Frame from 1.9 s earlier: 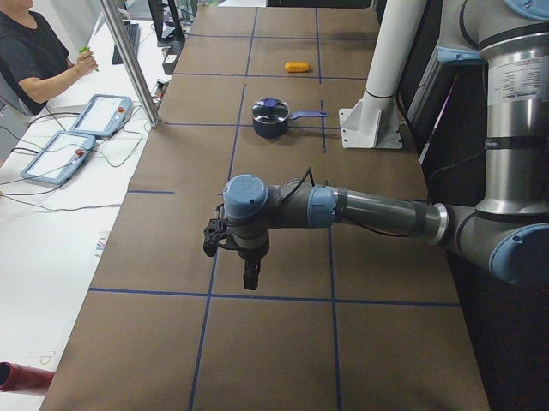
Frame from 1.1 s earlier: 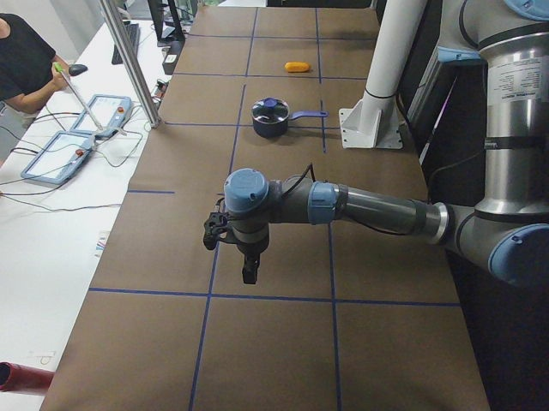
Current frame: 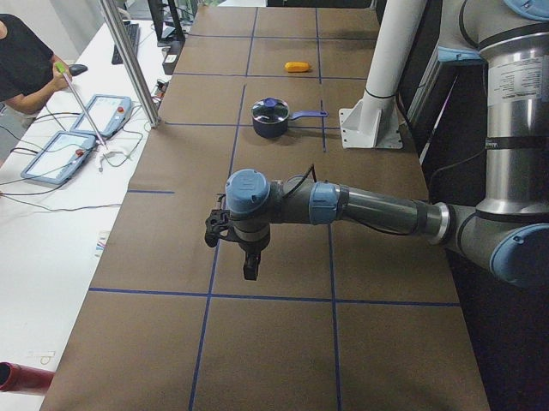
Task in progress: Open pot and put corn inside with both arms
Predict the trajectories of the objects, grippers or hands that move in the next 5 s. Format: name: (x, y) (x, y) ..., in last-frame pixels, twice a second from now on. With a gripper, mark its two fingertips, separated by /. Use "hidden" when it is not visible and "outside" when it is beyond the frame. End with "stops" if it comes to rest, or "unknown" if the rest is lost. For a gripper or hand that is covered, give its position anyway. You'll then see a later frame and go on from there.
glass lid with blue knob: (270, 109) (270, 109) hidden hidden hidden hidden (270, 108) (269, 104) (270, 117) (274, 147) (276, 167)
robot's left gripper: (253, 273)/(259, 242) (254, 233)/(261, 207) (265, 152)/(267, 132) (271, 114)/(269, 99) (268, 106)/(265, 92) (270, 108)/(266, 95) (272, 112)/(268, 100) (272, 106)/(269, 97) (272, 119)/(271, 108) (275, 149)/(276, 139) (276, 168)/(277, 158)

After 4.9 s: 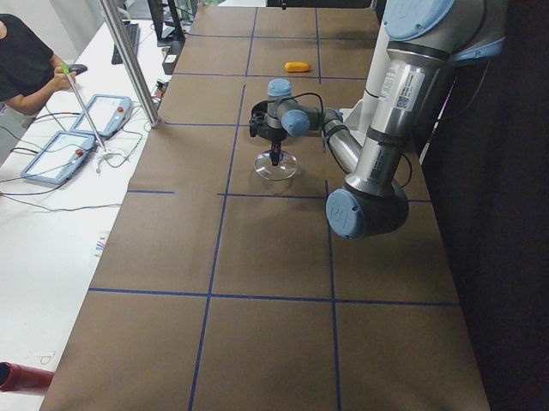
yellow corn cob: (297, 67) (297, 67) (297, 67) (297, 67) (297, 67) (297, 67) (293, 71) (288, 76) (284, 80) (276, 94) (273, 106)
robot's left gripper: (275, 165)/(276, 154) (275, 174)/(276, 163) (274, 173)/(275, 158) (274, 169)/(277, 153) (272, 177)/(277, 158) (272, 177)/(276, 158) (272, 180)/(276, 162) (259, 201)/(267, 180) (252, 233)/(261, 209) (253, 240)/(262, 215) (253, 241)/(262, 216)
robot's right gripper: (287, 9)/(284, 4) (287, 12)/(284, 7) (283, 21)/(283, 16) (284, 38)/(285, 32) (292, 57)/(294, 49) (297, 66)/(297, 58) (297, 71)/(298, 65) (297, 71)/(297, 68) (284, 83)/(285, 79) (272, 101)/(274, 97) (269, 109)/(271, 104)

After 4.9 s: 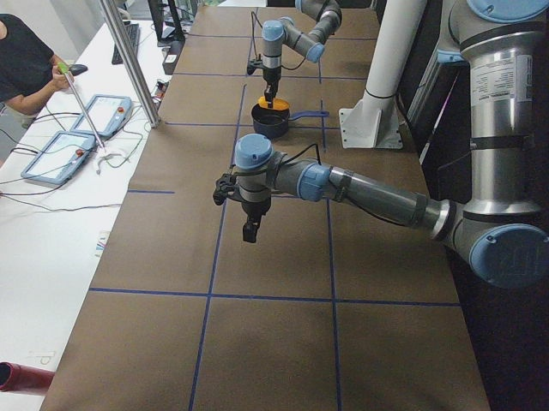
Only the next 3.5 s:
yellow corn cob: (274, 104) (272, 112) (270, 117) stops
robot's left gripper: (253, 241)/(262, 216) (253, 242)/(262, 217) (254, 243)/(263, 218) (256, 250)/(266, 225) (254, 264)/(263, 237) (257, 276)/(265, 248) (261, 279)/(267, 250) (261, 282)/(267, 252)
robot's right gripper: (269, 107)/(272, 103) (268, 110)/(270, 105) (261, 98)/(267, 89) (268, 50)/(270, 43) (277, 14)/(275, 7) outside stops

